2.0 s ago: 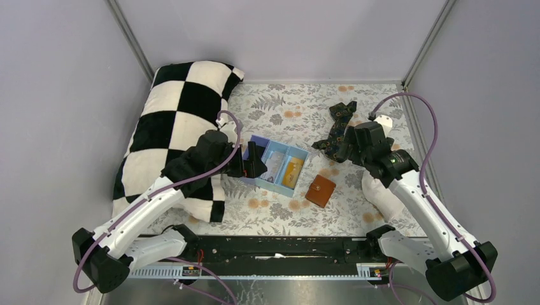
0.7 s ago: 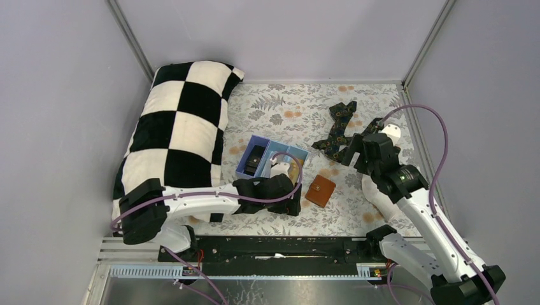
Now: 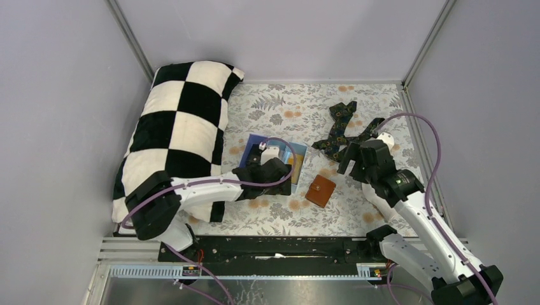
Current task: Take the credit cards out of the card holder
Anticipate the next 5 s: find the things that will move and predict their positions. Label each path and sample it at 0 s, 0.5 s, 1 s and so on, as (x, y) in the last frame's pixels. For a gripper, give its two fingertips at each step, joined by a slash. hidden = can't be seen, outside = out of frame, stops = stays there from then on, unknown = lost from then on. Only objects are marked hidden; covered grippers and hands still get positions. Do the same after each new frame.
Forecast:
blue three-compartment tray: (273, 160) (276, 150) (278, 144) stops
brown leather card holder: (321, 191) (321, 191) (319, 191) (311, 190) (312, 201) (313, 206) (313, 206) (313, 206) (303, 202) (289, 207) (279, 201)
robot's left gripper: (265, 184)/(288, 186) (268, 170)/(290, 172) (271, 165)/(293, 166) (264, 183)/(286, 185) (280, 199)/(299, 203) (301, 198)/(313, 201) (304, 199)/(312, 201) (307, 199)/(309, 200) (301, 190)/(303, 191) (288, 196)/(290, 196) (258, 189)/(260, 189)
robot's right gripper: (341, 165)/(364, 172) (329, 193)/(343, 200) (321, 190)/(330, 196) (321, 191)/(321, 191) (323, 205)/(323, 205) (323, 207)/(323, 207) (323, 207)/(323, 207) (323, 206)/(323, 206) (325, 205)/(331, 208) (321, 193)/(326, 195) (313, 193)/(317, 195)

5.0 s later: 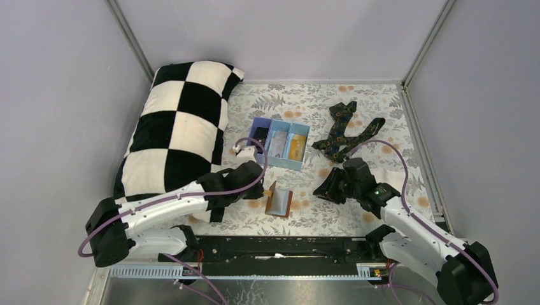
gold credit card: hidden hidden hidden hidden hidden (293, 201) (286, 196) (280, 195) (279, 195) (282, 195) (284, 199)
robot's left gripper: (260, 188)/(262, 188) (245, 200)/(247, 200) (249, 200)/(251, 200) (254, 200)/(256, 201) (264, 202)/(265, 203) (265, 205)/(271, 207) (251, 198)/(272, 201) (251, 198)/(263, 197) (259, 207)/(261, 206) (256, 209)/(259, 209) (257, 201)/(259, 201)
robot's right gripper: (314, 193)/(318, 195) (295, 206)/(298, 207) (288, 204)/(290, 204) (287, 203)/(289, 204) (283, 201)/(285, 201) (278, 200)/(282, 201) (269, 197)/(273, 199) (260, 205)/(264, 206) (271, 201)/(276, 201) (280, 188)/(294, 185) (288, 196)/(294, 194)

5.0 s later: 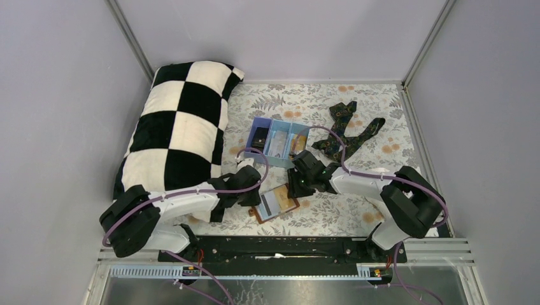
brown leather card holder: (275, 203) (283, 209) (288, 211) stops
silver card with black stripe: (269, 206) (277, 209) (283, 211) (286, 211) (288, 210) (296, 209) (301, 201) (293, 188) (286, 184) (283, 170) (277, 138)
gold credit card: (284, 199) (294, 207) (299, 210) stops
robot's left gripper: (257, 200)/(260, 200) (267, 201)/(268, 201) (272, 203)/(274, 203) (274, 203)/(275, 203) (275, 203)/(276, 203) (274, 203)/(275, 203) (269, 193)/(278, 195) (267, 179)/(281, 184) (277, 184)/(283, 186) (281, 184)/(281, 184) (276, 138)/(276, 138)
robot's right gripper: (289, 196)/(294, 195) (300, 202)/(307, 203) (292, 203)/(297, 204) (288, 208)/(291, 209) (292, 207)/(292, 207) (298, 208)/(298, 208) (308, 201)/(308, 201) (296, 187)/(296, 187) (289, 184)/(289, 184) (289, 185)/(289, 185) (299, 176)/(313, 182)

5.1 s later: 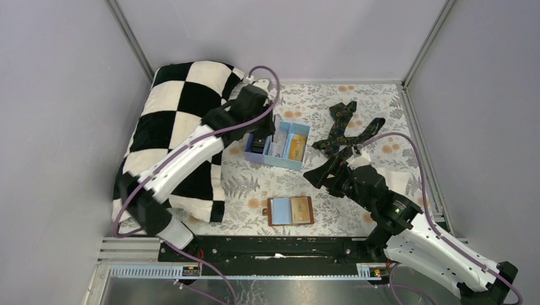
silver card with black stripe: (275, 129) (278, 134) (278, 139) (278, 145) stops
robot's left gripper: (274, 129)/(274, 129) (270, 138)/(270, 138) (274, 139)/(274, 139) (279, 140)/(282, 141) (278, 148)/(284, 149) (280, 212)/(286, 212) (289, 209)/(295, 208) stops
robot's right gripper: (305, 174)/(320, 180) (312, 179)/(329, 186) (315, 182)/(331, 189) (315, 182)/(331, 190) (308, 190)/(325, 196) (305, 206)/(311, 208) (302, 209)/(306, 210) stops

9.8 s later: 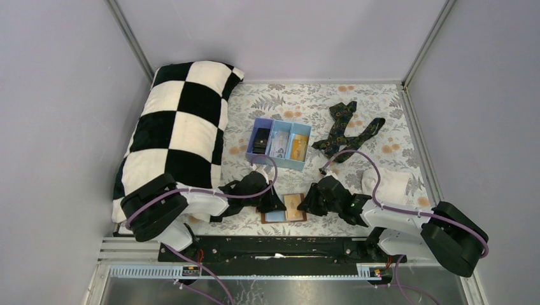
gold credit card: (293, 207) (291, 206) (291, 206) (291, 206) (289, 206) (287, 205) (281, 198) (277, 189) (282, 189) (283, 187) (297, 153)
robot's left gripper: (286, 208)/(286, 208) (281, 205)/(281, 205) (282, 205)/(285, 205) (283, 207)/(287, 207) (282, 207)/(288, 206) (282, 206)/(282, 206) (270, 198)/(270, 198) (272, 191)/(272, 191) (277, 189)/(277, 189) (275, 187)/(275, 187) (266, 183)/(276, 182)
robot's right gripper: (298, 207)/(301, 208) (300, 211)/(303, 211) (297, 205)/(300, 206) (296, 208)/(298, 209) (294, 207)/(296, 207) (294, 207)/(296, 208) (294, 207)/(296, 208) (286, 196)/(297, 200) (282, 193)/(286, 196) (283, 192)/(283, 192) (301, 155)/(301, 155)

